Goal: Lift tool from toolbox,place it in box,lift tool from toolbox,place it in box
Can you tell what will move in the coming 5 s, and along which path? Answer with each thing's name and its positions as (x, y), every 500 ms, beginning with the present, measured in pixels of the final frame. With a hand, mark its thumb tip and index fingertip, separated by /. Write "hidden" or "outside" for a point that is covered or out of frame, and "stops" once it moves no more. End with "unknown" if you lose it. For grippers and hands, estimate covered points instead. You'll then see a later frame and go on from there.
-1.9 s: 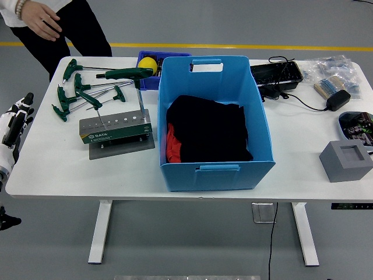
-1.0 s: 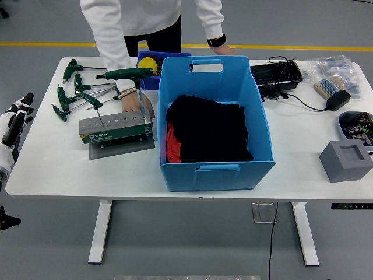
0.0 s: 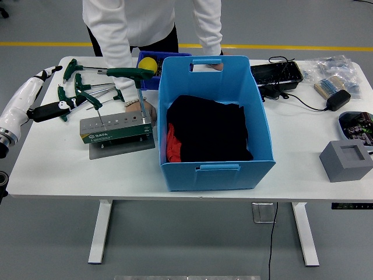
left robot hand: (85, 98)/(61, 68) (120, 89)/(104, 46) (148, 88)/(139, 42) (155, 90)/(147, 54) (151, 89)/(140, 65) (154, 85)/(138, 67) (159, 82)/(138, 67) (158, 85)/(137, 69) (159, 87)/(137, 70) (157, 86)/(139, 65) (153, 81)/(138, 58)
right robot hand: outside outside (335, 279)/(329, 276) (335, 279)/(330, 274) (336, 279)/(330, 272) (336, 279)/(329, 270) (336, 279)/(330, 268) (337, 279)/(331, 268) (337, 279)/(332, 268) (338, 279)/(332, 269) (338, 279)/(332, 272)

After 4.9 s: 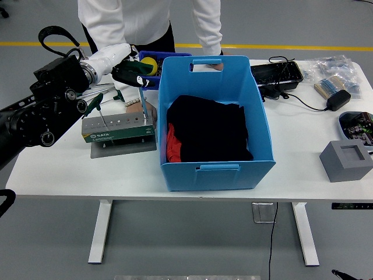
large green T-handle hex key: (133, 81) (128, 73) (128, 69) (129, 62) (133, 49) (148, 38) (177, 52) (204, 85) (199, 118) (183, 143) (182, 152)
left robot hand: (154, 84)/(139, 60) (148, 71)/(134, 51) (149, 65)/(134, 46) (149, 57)/(134, 38) (152, 44)/(136, 23) (168, 34)/(151, 11) (197, 48)/(180, 26) (222, 82)/(208, 60) (225, 102)/(217, 83) (219, 98)/(213, 81) (199, 88)/(192, 70)
right robot hand: (338, 279)/(332, 271) (338, 279)/(332, 276) (338, 279)/(332, 276) (338, 279)/(332, 276) (339, 279)/(333, 276) (340, 279)/(334, 274) (341, 279)/(336, 269) (342, 279)/(337, 267) (343, 278)/(337, 265) (343, 276)/(337, 263) (343, 278)/(337, 267)
human hand on the left: (155, 126)/(146, 125) (153, 128)/(143, 125) (153, 127)/(143, 125) (154, 123)/(143, 122) (142, 116)/(130, 119) (125, 115)/(111, 121) (127, 117)/(114, 124) stops

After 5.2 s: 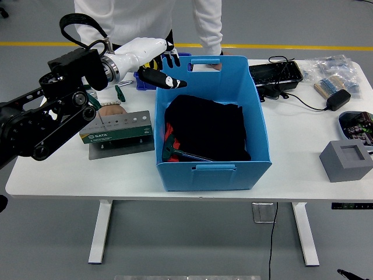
small green T-handle hex key: (94, 108) (94, 108) (94, 108) (94, 110) (95, 114) (95, 115) (95, 119) (93, 119) (90, 119) (87, 116) (85, 111)
gray and green metal tool rack: (117, 135) (117, 135) (117, 135) (117, 136) (115, 138) (115, 139) (115, 142) (115, 142) (113, 144) (111, 143) (110, 143)
left robot hand: (186, 84)/(178, 65) (150, 93)/(142, 73) (124, 117)/(117, 98) (114, 129)/(106, 111) (110, 133)/(102, 116) (112, 134)/(101, 120) (113, 138)/(99, 124) (111, 137)/(96, 124) (110, 136)/(93, 121) (107, 132)/(89, 116) (100, 128)/(87, 111)
right robot hand: (343, 279)/(337, 271) (341, 279)/(335, 275) (340, 279)/(334, 277) (340, 279)/(334, 277) (339, 279)/(333, 277) (339, 279)/(333, 274) stops
human hand on the left: (127, 117)/(114, 124) (127, 117)/(114, 124) (127, 117)/(114, 124) (127, 119)/(114, 126) (128, 121)/(115, 128) (127, 122)/(115, 129) (126, 124)/(115, 131) (126, 125)/(115, 131) (122, 126)/(112, 131) (119, 123)/(108, 129) (117, 121)/(107, 128)

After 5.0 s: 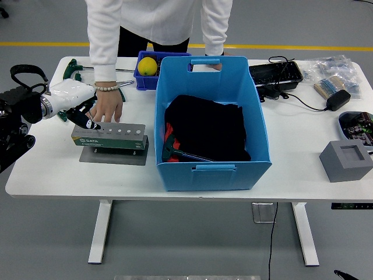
small green T-handle hex key: (85, 111) (85, 103) (87, 100) (87, 90) (99, 53) (128, 33) (165, 54) (188, 89) (209, 127) (237, 145) (243, 150)
left robot hand: (100, 128)/(87, 111) (100, 116)/(85, 100) (102, 109)/(86, 93) (101, 101)/(85, 83) (112, 64)/(92, 46) (143, 42)/(118, 28) (179, 61)/(158, 54) (200, 93)/(184, 82) (210, 119)/(201, 99) (190, 84)/(182, 65) (134, 53)/(128, 44)
human hand on the right: (209, 66)/(220, 71) (209, 66)/(220, 71) (209, 66)/(220, 71) (209, 66)/(220, 71) (210, 65)/(220, 69) (203, 50)/(208, 52) (140, 20)/(145, 24) (102, 14)/(107, 16) outside outside outside

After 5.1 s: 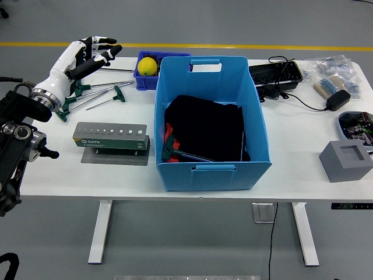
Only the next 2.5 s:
left robot hand: (121, 47)/(116, 41) (51, 59)/(51, 55) (26, 76)/(30, 74) (28, 71)/(32, 69) (25, 75)/(29, 73) (22, 76)/(27, 75)

